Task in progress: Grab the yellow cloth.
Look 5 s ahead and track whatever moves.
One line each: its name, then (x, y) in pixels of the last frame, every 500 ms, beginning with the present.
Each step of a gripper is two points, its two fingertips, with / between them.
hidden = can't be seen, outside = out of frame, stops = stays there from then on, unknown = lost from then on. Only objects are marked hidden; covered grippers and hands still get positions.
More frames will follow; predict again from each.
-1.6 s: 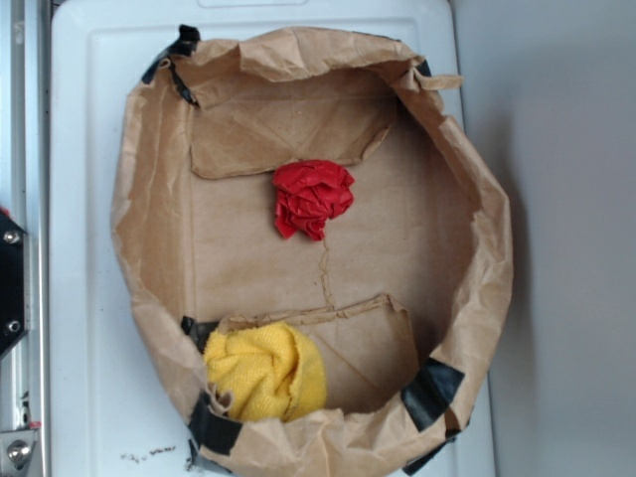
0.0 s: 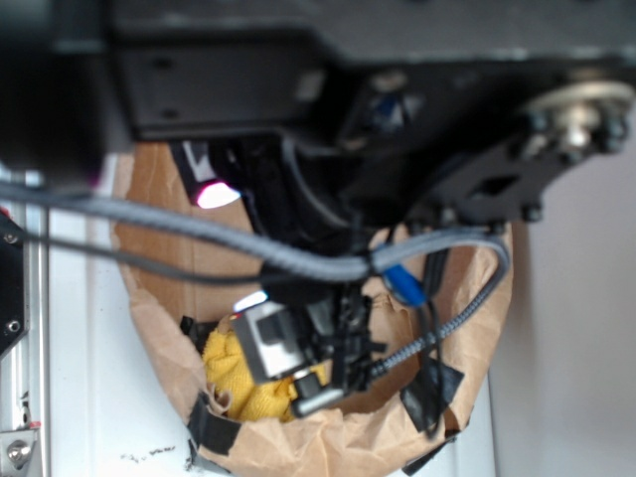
yellow cloth: (265, 373) (265, 373) (265, 373) (265, 373) (265, 373) (265, 373) (265, 375) (263, 377) (260, 377) (253, 380) (247, 356)
robot gripper: (223, 199)/(252, 296) (224, 197)/(252, 295) (201, 189)/(231, 278) (240, 212)/(270, 293) (285, 235)/(313, 307) (280, 232)/(310, 295) (245, 233)/(282, 289) (246, 275)/(287, 330) (271, 322)/(314, 376) (263, 361)/(294, 398) (256, 319)/(275, 339)

